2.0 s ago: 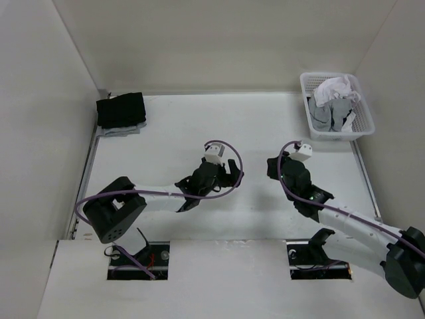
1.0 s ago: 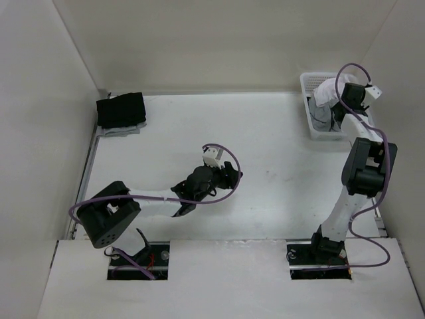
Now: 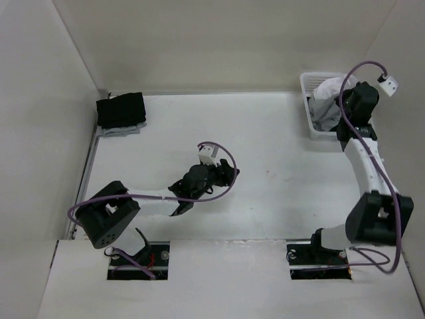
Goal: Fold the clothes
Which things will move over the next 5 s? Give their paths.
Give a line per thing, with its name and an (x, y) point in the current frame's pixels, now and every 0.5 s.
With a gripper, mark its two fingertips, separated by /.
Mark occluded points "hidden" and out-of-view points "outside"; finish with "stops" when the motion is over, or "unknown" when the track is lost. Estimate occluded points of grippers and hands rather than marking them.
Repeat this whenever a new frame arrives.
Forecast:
gray tank top: (328, 113) (296, 144) (263, 171) (235, 191) (243, 160) (251, 108) (237, 156) (237, 156) (236, 156) (223, 159) (216, 163)
robot's left gripper: (226, 167)/(238, 169) (193, 157)/(204, 154) (184, 157)/(195, 152) (205, 172)/(215, 169) (226, 175)/(228, 175) (214, 84)/(220, 80) (177, 154)/(186, 146) (201, 166)/(211, 162) (218, 149)/(225, 147) (202, 130)/(204, 129) (190, 110)/(196, 105)
robot's right gripper: (346, 90)/(346, 90) (331, 57)/(331, 57) (254, 97)/(254, 97) (256, 118)/(256, 118) (262, 110)/(262, 110) (258, 103)/(258, 103) (213, 197)/(213, 197) (249, 154)/(258, 156) (255, 162)/(261, 164) (254, 151)/(254, 151) (261, 198)/(269, 199)

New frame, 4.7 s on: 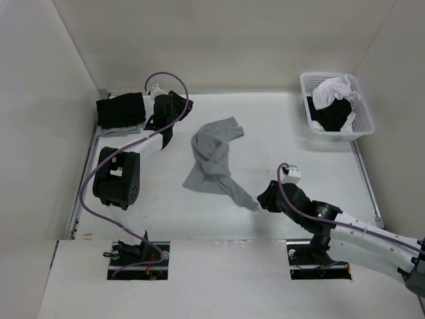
gray tank top: (215, 161) (216, 163) (216, 163) (216, 163) (216, 163) (216, 163) (215, 164) (209, 164) (205, 164) (206, 162) (207, 156)
robot's left gripper: (188, 106)/(192, 102) (193, 153)/(198, 151) (176, 185)/(184, 182) (185, 184)/(190, 182) (186, 185)/(192, 184) (183, 188)/(189, 187) (186, 186)/(187, 186) (169, 170)/(171, 170) (171, 180)/(173, 179) (173, 179)/(174, 178) (167, 143)/(169, 142)
robot's right gripper: (258, 196)/(262, 197) (260, 195)/(260, 195) (256, 190)/(258, 191) (254, 191)/(258, 192) (255, 190)/(260, 191) (255, 190)/(260, 191) (254, 189)/(260, 190) (252, 204)/(261, 206) (236, 219)/(242, 221) (231, 220)/(232, 220) (248, 172)/(248, 172)

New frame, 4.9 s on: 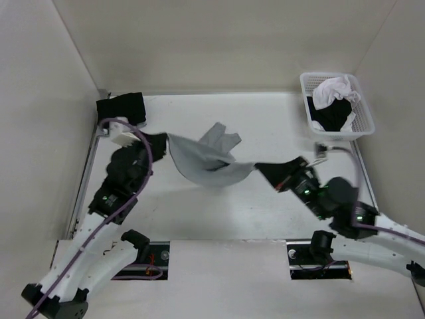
gray tank top: (209, 158) (197, 143) (221, 140) (230, 76) (228, 84) (219, 145) (219, 156) (213, 141) (224, 63) (220, 117) (212, 157)
robot's left gripper: (163, 134)/(165, 133) (87, 72)/(88, 71) (140, 81)/(142, 79) (131, 24)/(133, 23) (142, 72)/(144, 71) (140, 137)/(141, 136) (126, 82)/(128, 81) (149, 71)/(150, 70) (122, 30)/(124, 28) (153, 150)/(154, 150) (152, 169)/(154, 168)
robot's right gripper: (255, 163)/(255, 163) (330, 89)/(330, 89) (280, 60)/(280, 60) outside (286, 75)/(286, 75) (274, 162)/(274, 162) (313, 87)/(313, 87) (262, 59)/(262, 59) (293, 16)/(293, 16) (264, 165)/(264, 165) (256, 211)/(256, 211)

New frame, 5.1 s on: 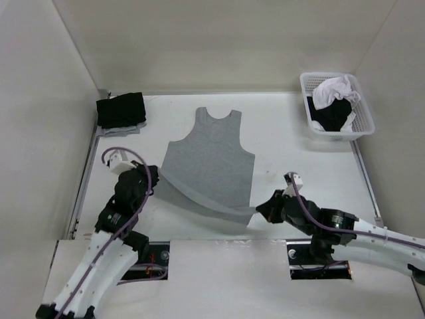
gray tank top: (210, 167) (213, 148) (216, 136) (217, 136) (217, 136) (217, 136) (214, 142) (203, 173) (207, 183) (214, 173) (214, 176)
robot's left gripper: (154, 167)/(155, 166) (162, 110)/(163, 108) (165, 102)/(172, 94) (169, 142)/(179, 134) (165, 159)/(174, 151) (170, 157)/(173, 155) (166, 146)/(167, 144) (143, 135)/(144, 134) (164, 143)/(166, 142) (168, 133)/(169, 131) (160, 156)/(161, 154)
robot's right gripper: (257, 207)/(257, 207) (268, 131)/(268, 131) (259, 101)/(265, 105) (256, 148)/(258, 150) (255, 163)/(261, 167) (254, 164)/(257, 166) (258, 160)/(258, 160) (273, 165)/(273, 165) (266, 155)/(266, 155) (264, 135)/(264, 135) (261, 172)/(261, 172)

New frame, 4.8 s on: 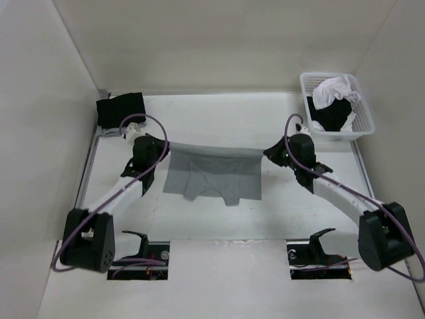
gray tank top: (214, 173) (212, 182) (214, 187) (215, 190) (214, 190) (221, 189) (221, 189) (210, 191) stops
robot's left gripper: (166, 142)/(167, 141) (159, 166)/(161, 165) (156, 195)/(160, 191) (187, 190)/(192, 188) (206, 177)/(212, 176) (201, 169)/(206, 167) (191, 161)/(197, 158) (169, 160)/(175, 156) (185, 176)/(196, 172) (160, 181)/(174, 172) (150, 183)/(165, 171)
robot's right gripper: (265, 151)/(265, 151) (264, 182)/(264, 182) (263, 196)/(266, 197) (262, 188)/(271, 193) (252, 187)/(255, 189) (259, 182)/(259, 182) (238, 176)/(238, 176) (182, 195)/(192, 194) (233, 189)/(233, 189) (259, 181)/(271, 184) (263, 176)/(275, 180)

